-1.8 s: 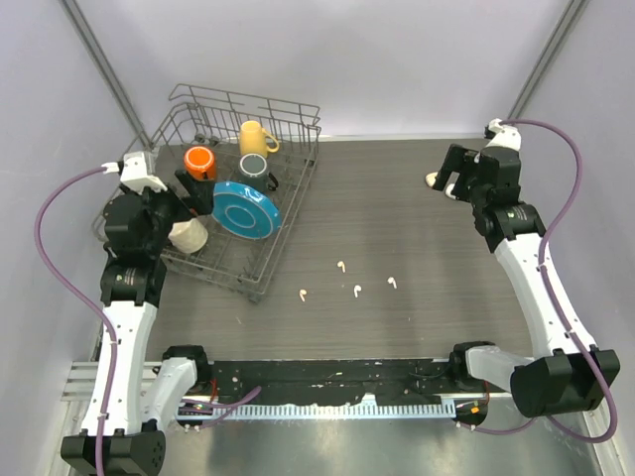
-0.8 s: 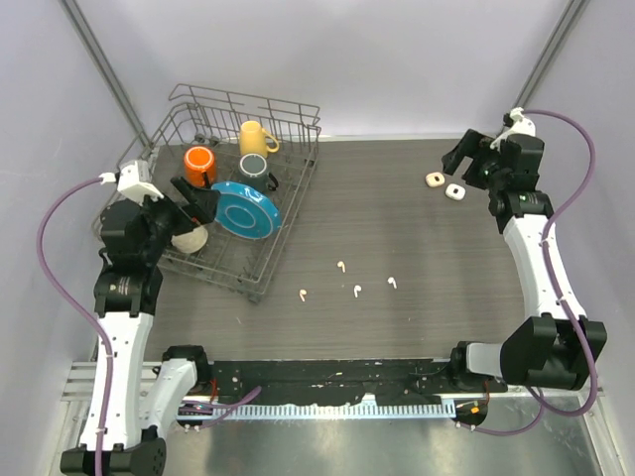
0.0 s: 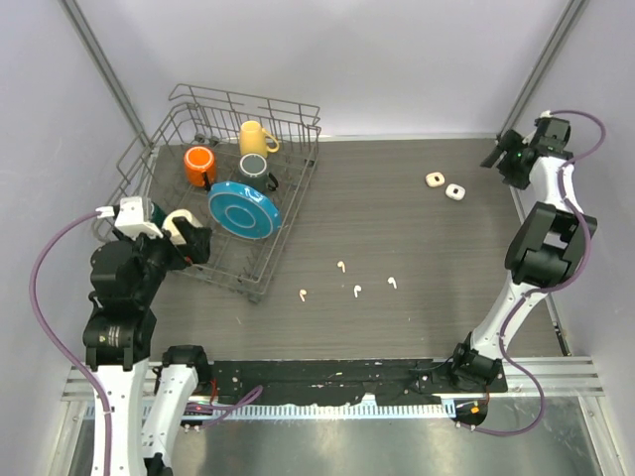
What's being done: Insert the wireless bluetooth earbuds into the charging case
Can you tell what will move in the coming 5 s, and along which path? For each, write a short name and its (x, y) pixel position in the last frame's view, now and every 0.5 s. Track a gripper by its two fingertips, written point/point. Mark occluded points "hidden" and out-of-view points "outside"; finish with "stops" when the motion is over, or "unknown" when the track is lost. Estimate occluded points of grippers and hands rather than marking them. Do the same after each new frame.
robot's left gripper: (172, 232)/(210, 227) (180, 233)/(216, 228) (180, 234)/(217, 229) (181, 236)/(217, 230) (181, 235)/(217, 231) (180, 238)/(217, 236) (182, 239)/(219, 238) (184, 239)/(221, 238) stops
robot's right gripper: (481, 165)/(503, 180) (457, 182)/(477, 196) (452, 181)/(474, 193) (444, 185)/(467, 195) (441, 194)/(468, 195) (449, 191)/(475, 181) (445, 190)/(467, 178) (443, 193)/(463, 183) (440, 198)/(460, 189) (438, 202)/(457, 194) (444, 199)/(459, 193)

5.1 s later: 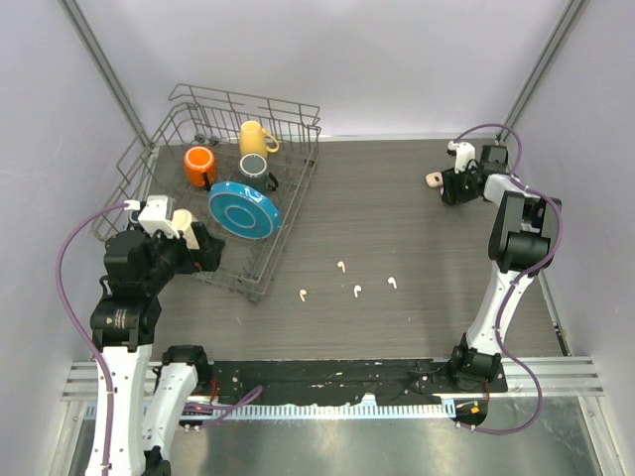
white charging case: (449, 191) hidden (417, 176) (366, 205) (331, 243) (324, 247) (324, 249) (323, 248) (323, 246) (298, 241) (281, 236)
robot's left gripper: (187, 240)/(223, 241) (188, 240)/(224, 240) (187, 231)/(221, 227) (214, 227)/(241, 221) (261, 229)/(286, 230) (295, 234)/(318, 240) (309, 239)/(329, 242) (316, 243)/(332, 245) (327, 245)/(330, 245) (302, 238)/(308, 240) (282, 234)/(287, 238)
robot's right gripper: (443, 199)/(458, 193) (442, 198)/(455, 193) (413, 184)/(427, 175) (363, 216)/(373, 198) (330, 254)/(336, 233) (322, 258)/(328, 237) (321, 260)/(327, 239) (321, 258)/(327, 237) (321, 257)/(328, 237) (324, 243)/(347, 218) (331, 209)/(343, 219)

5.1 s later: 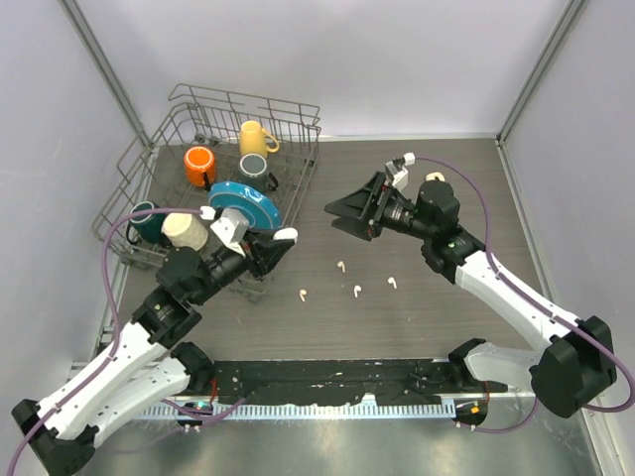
white charging case: (285, 236) (299, 229) (300, 229) (300, 230) (300, 231) (302, 231) (303, 230) (302, 229) (302, 229) (301, 232) (293, 248)
robot's left gripper: (287, 233)/(292, 238) (300, 225)/(305, 231) (301, 224)/(306, 230) (303, 225)/(308, 232) (303, 225)/(308, 232) (299, 220)/(313, 239) (304, 223)/(315, 236) (304, 222)/(314, 235) (308, 225)/(313, 232) (307, 229)/(313, 236) (299, 244)/(304, 252)
robot's right gripper: (327, 208)/(334, 221) (311, 217)/(311, 236) (305, 221)/(303, 240) (300, 225)/(298, 240) (300, 224)/(298, 238) (302, 222)/(298, 236) (303, 222)/(298, 237) (303, 221)/(299, 236) (302, 222)/(298, 236) (303, 223)/(298, 241) (315, 232)/(325, 237)

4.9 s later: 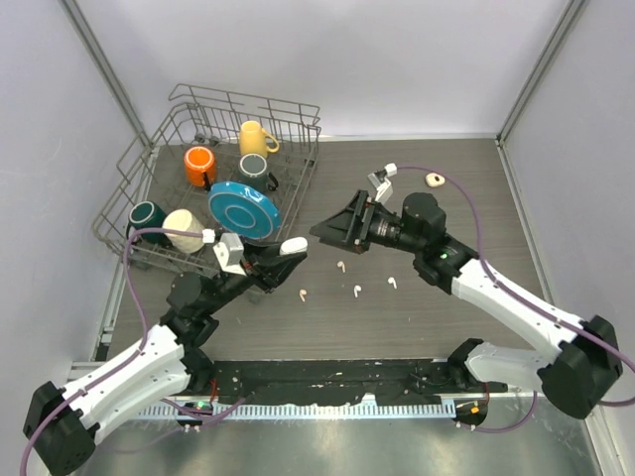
white charging case: (294, 247) (292, 253) (295, 255) (296, 251) (296, 250) (297, 251) (299, 257) (297, 258) (290, 256) (279, 254) (283, 257)
robot's left gripper: (299, 243)/(304, 251) (298, 248)/(303, 256) (302, 251)/(306, 259) (304, 248)/(308, 257) (304, 247)/(308, 256) (303, 247)/(308, 256) (309, 259)/(312, 268) (304, 258)/(307, 267) (300, 254)/(304, 263) (287, 252)/(292, 260) (293, 257)/(298, 265)
robot's right gripper: (312, 231)/(321, 238) (312, 260)/(328, 252) (309, 257)/(326, 248) (308, 254)/(324, 247) (306, 251)/(322, 247) (303, 251)/(319, 248) (304, 236)/(319, 235) (329, 218)/(344, 218) (371, 222)/(396, 228) (384, 244)/(413, 244) (388, 264)/(408, 263)

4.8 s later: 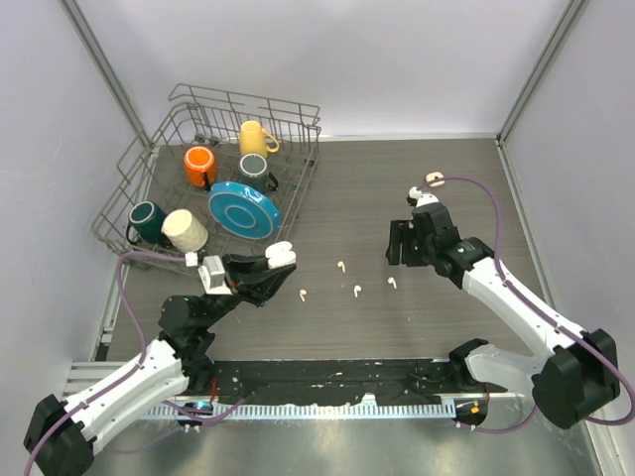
robot's right gripper: (388, 255)/(411, 254) (390, 274)/(408, 273) (389, 282)/(406, 281) (387, 283)/(402, 282) (390, 281)/(400, 280) stops

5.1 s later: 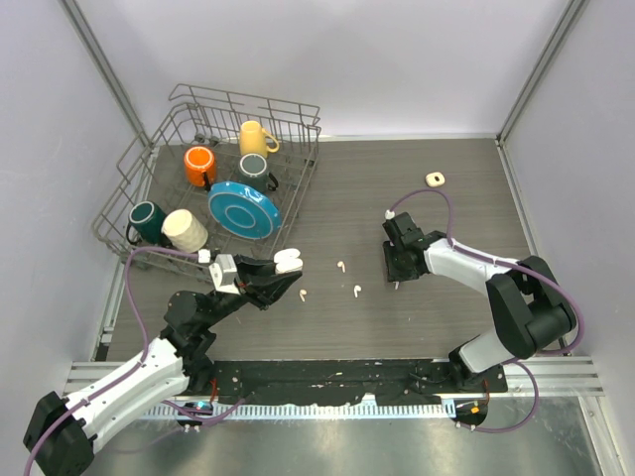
white earbud: (397, 283) (397, 283) (397, 283) (397, 283) (397, 283) hidden hidden (316, 241) hidden hidden hidden
robot's right gripper: (391, 279)/(400, 278) (391, 279)/(398, 278) (391, 279)/(400, 278) (392, 279)/(398, 278) (389, 274)/(396, 273) (361, 238)/(368, 237) (336, 223)/(343, 220) (306, 239)/(312, 235) (297, 247)/(303, 243) stops

